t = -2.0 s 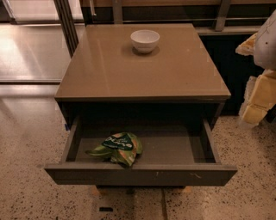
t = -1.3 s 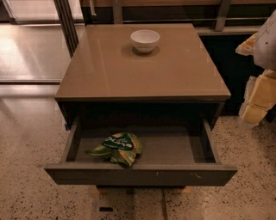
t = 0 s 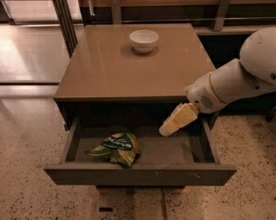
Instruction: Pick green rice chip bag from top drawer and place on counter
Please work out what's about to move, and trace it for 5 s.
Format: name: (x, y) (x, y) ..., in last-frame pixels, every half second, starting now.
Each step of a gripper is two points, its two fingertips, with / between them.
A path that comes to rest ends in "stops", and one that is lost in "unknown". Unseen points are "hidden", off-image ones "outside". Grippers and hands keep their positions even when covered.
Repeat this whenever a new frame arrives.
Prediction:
robot gripper: (163, 132)/(185, 90) (160, 132)/(181, 91) (150, 139)/(168, 100) (137, 147)/(153, 112) (127, 151)/(143, 116) (117, 154)/(133, 121) (112, 156)/(128, 123) (111, 158)/(128, 124) (110, 159)/(128, 126) (110, 162)/(125, 131) (110, 159)/(121, 135)

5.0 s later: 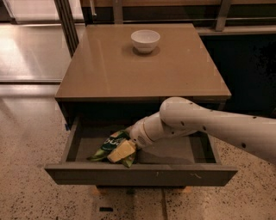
green rice chip bag: (117, 148) (118, 147) (119, 147) (118, 146) (126, 138) (141, 128) (165, 119) (165, 116) (162, 111) (163, 73) (164, 47)
robot gripper: (110, 159)/(121, 135) (114, 150)/(120, 140) (116, 147)/(120, 140) (115, 146)/(120, 139) (126, 138)/(129, 130) (144, 128)/(146, 118) (169, 119)/(170, 107) (169, 116)/(170, 104) (166, 110)/(167, 99) (165, 69)/(167, 58) (165, 41)/(168, 30)

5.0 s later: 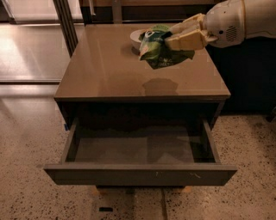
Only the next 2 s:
green rice chip bag: (164, 47) (164, 47) (165, 55) (165, 67) (166, 79)
robot gripper: (165, 41)/(168, 30) (165, 39)/(169, 31) (164, 47)/(170, 35) (162, 58)/(170, 42) (161, 70)/(170, 49)

